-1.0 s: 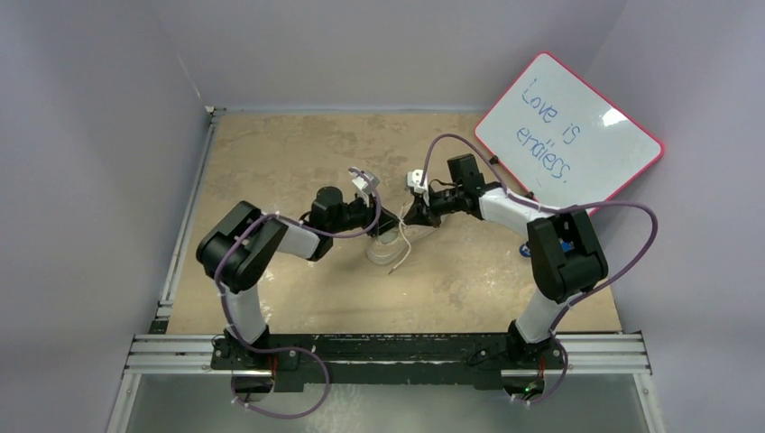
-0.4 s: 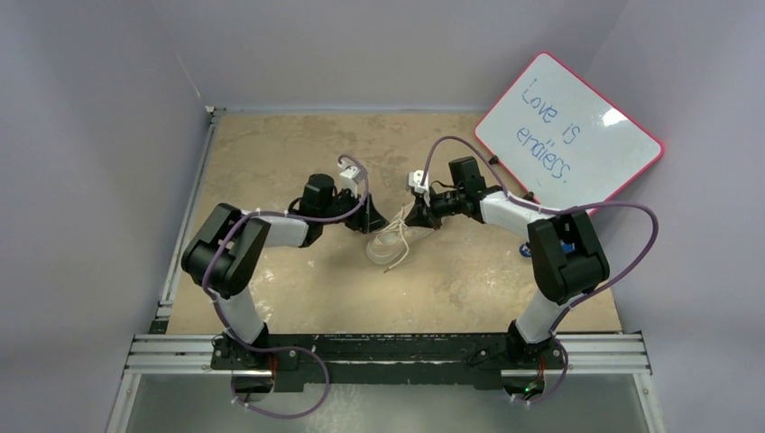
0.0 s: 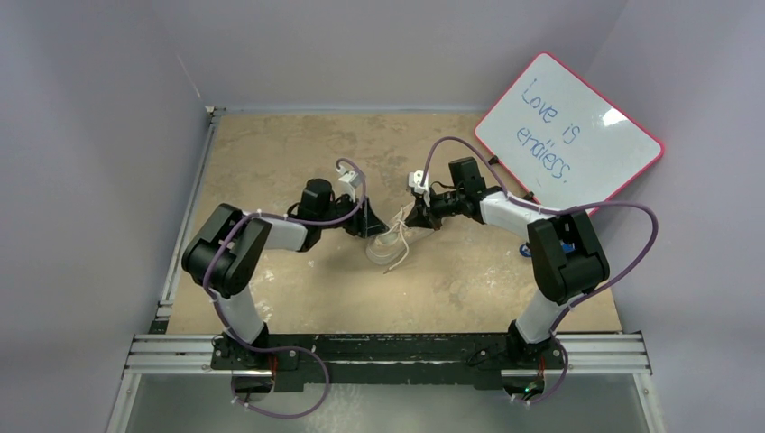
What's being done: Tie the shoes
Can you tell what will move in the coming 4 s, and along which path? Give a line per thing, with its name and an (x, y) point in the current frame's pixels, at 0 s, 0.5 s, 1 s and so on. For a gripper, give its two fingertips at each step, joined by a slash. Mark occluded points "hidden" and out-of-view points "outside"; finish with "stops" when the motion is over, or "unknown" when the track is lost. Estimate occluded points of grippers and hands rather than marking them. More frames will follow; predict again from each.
robot's left gripper: (378, 223)/(388, 228) (374, 218)/(384, 223) (377, 227)/(383, 229) (380, 226)/(381, 227) (378, 227)/(378, 227) (369, 231)/(370, 230) (359, 237)/(360, 237) (351, 242)/(352, 242) (333, 240)/(352, 237)
robot's right gripper: (404, 224)/(404, 224) (404, 223)/(404, 223) (404, 223)/(404, 223) (404, 223)/(404, 223) (413, 222)/(413, 222) (426, 227)/(426, 227) (436, 220)/(436, 220) (452, 220)/(452, 220) (450, 218)/(474, 204)

